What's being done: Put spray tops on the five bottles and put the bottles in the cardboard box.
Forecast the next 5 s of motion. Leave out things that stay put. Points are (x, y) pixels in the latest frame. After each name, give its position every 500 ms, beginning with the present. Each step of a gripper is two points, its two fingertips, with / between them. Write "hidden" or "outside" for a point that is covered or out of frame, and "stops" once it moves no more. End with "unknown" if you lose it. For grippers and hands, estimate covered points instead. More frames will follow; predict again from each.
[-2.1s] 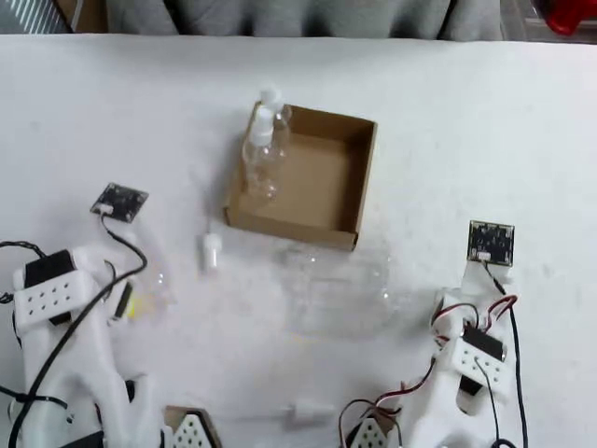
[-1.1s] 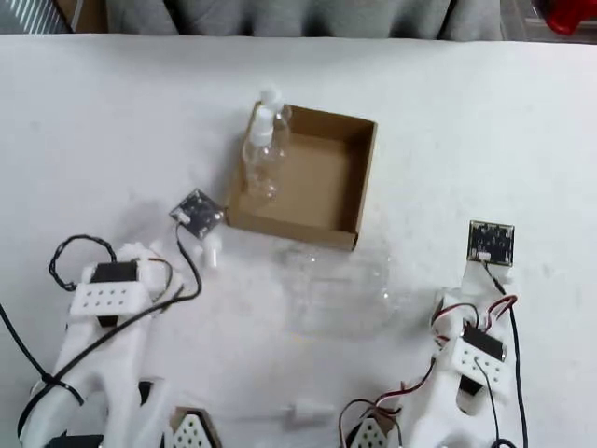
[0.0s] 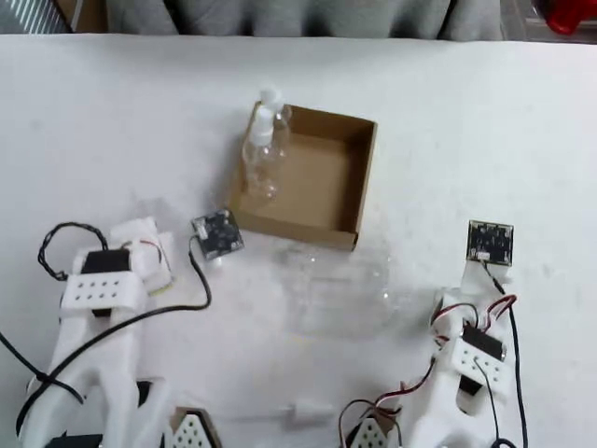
clear plastic bottle: (156, 254) (154, 252) hidden hidden hidden (118, 273) (112, 282) (103, 281) (98, 280) (93, 280) (90, 282)
white spray top with tube: (214, 235) (214, 235) (210, 236) (202, 237) (198, 237) stops
left gripper: (164, 287)/(157, 274) (145, 274)/(145, 260) (159, 269)/(161, 254) (168, 271)/(170, 254) (168, 279)/(155, 262) (164, 288)/(127, 271) (148, 280)/(103, 276) (130, 264)/(88, 272) (121, 257)/(81, 270) (114, 258)/(77, 273) (105, 263)/(73, 281)
right gripper: (451, 324)/(463, 327) (451, 324)/(463, 327) (451, 324)/(463, 327) (451, 324)/(463, 327) (451, 324)/(463, 327) (451, 324)/(463, 327) (443, 317)/(454, 316) (370, 329)/(378, 320) (303, 401)/(305, 389) (273, 443)/(272, 430) (263, 446)/(262, 433)

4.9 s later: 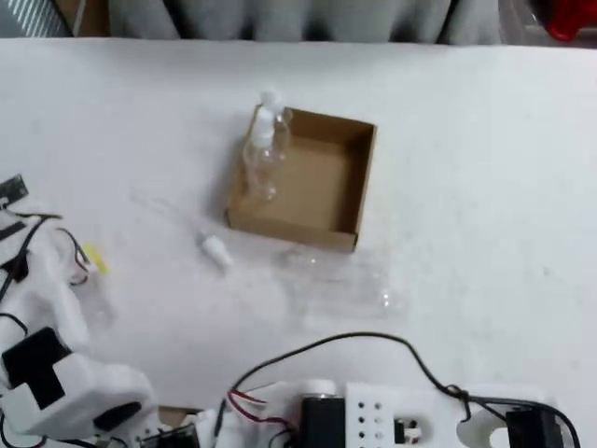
clear plastic bottle: (90, 282) (90, 283) (90, 281) (101, 279) (127, 279) (130, 280) stops
left gripper: (105, 263)/(73, 281) (103, 263)/(72, 282) (101, 262)/(71, 281) (126, 256)/(88, 268) (162, 262)/(95, 269) (166, 286)/(103, 261) (180, 318)/(141, 262) (212, 373)/(207, 301) (255, 419)/(249, 357) (295, 435)/(286, 379) (304, 444)/(295, 394)
right gripper: (267, 445)/(266, 432) (249, 446)/(248, 435) (247, 446)/(246, 433) (308, 347)/(314, 336) (370, 310)/(381, 303) (425, 318)/(436, 317) (460, 325)/(471, 327) (463, 328)/(474, 330) stops

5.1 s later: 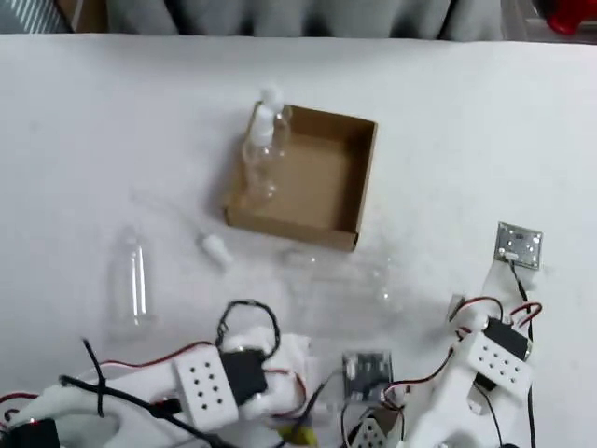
white spray top with tube: (291, 412) (291, 412) (291, 412) (291, 412) hidden hidden hidden hidden hidden (306, 360) (305, 372)
white spray top with tube: hidden hidden hidden hidden hidden hidden hidden hidden hidden (268, 380) (267, 394)
left gripper: (312, 441)/(300, 391) (312, 420)/(295, 378) (305, 425)/(293, 381) (291, 433)/(287, 385) (282, 444)/(282, 403) (276, 446)/(279, 412) (275, 438)/(278, 416) (285, 388)/(283, 373) (295, 359)/(291, 343) (309, 361)/(285, 324) (259, 327)/(206, 292)
right gripper: (467, 329)/(479, 333) (496, 342)/(507, 347) (536, 371)/(545, 381) outside outside outside outside outside outside outside outside

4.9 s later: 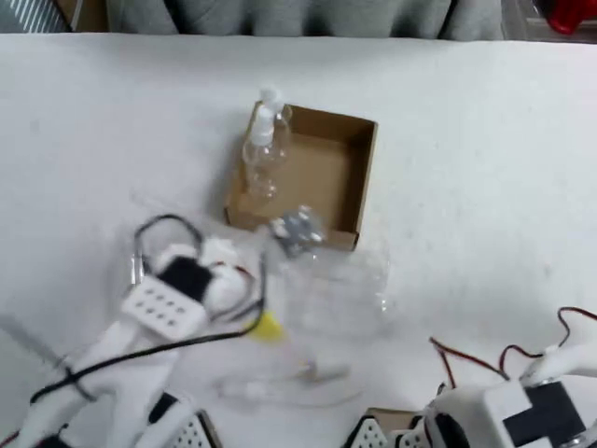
clear plastic bottle: (132, 281) (132, 281) (132, 281) (131, 281) (129, 281) (129, 281) (129, 281) (122, 283) (117, 284) (109, 284) (95, 286)
left gripper: (278, 336)/(229, 295) (181, 292)/(114, 282) (156, 281)/(90, 285) (143, 271)/(77, 284) (136, 266)/(72, 284) (134, 264)/(71, 284) (132, 259)/(69, 284) (128, 256)/(66, 283) (126, 255)/(64, 283) (125, 258)/(63, 283) (123, 262)/(60, 284)
right gripper: outside (574, 266)/(584, 273) (457, 277)/(467, 275) (332, 341)/(340, 329) (261, 403)/(260, 385) (248, 401)/(249, 379) (252, 403)/(253, 377) (247, 403)/(250, 376) stops

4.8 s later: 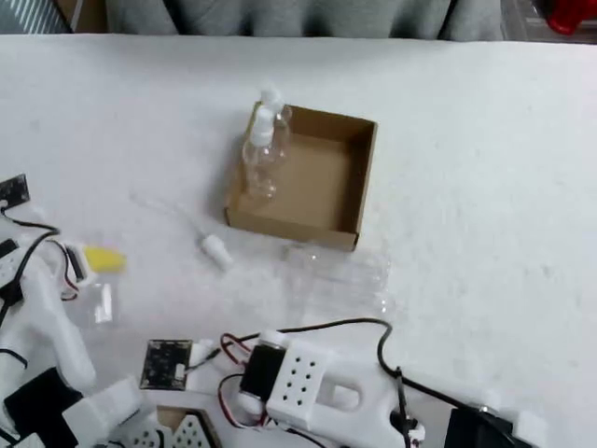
clear plastic bottle: (99, 285) (89, 288) (78, 291) stops

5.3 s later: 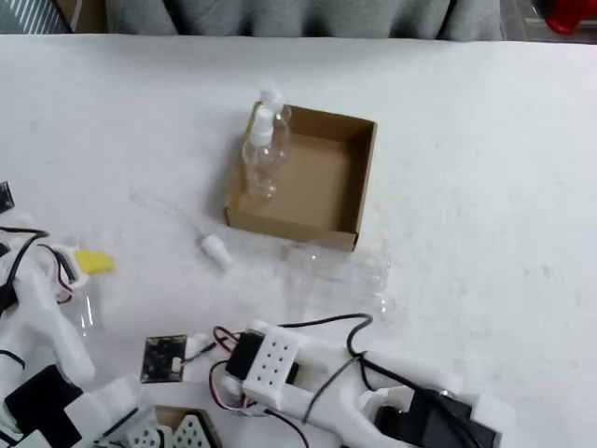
left gripper: (115, 263)/(54, 288) (118, 262)/(56, 287) (127, 258)/(62, 280) (133, 255)/(66, 275) (134, 257)/(66, 274) (134, 261)/(67, 273) (135, 265)/(68, 271) (132, 266)/(68, 270) (127, 266)/(67, 268) (127, 269)/(67, 267) (125, 272)/(67, 266)
right gripper: (237, 392)/(240, 377) (243, 365)/(248, 351) (291, 330)/(300, 319) (360, 320)/(371, 311) (441, 307)/(455, 305) (447, 309)/(461, 309) (453, 311)/(466, 314) stops

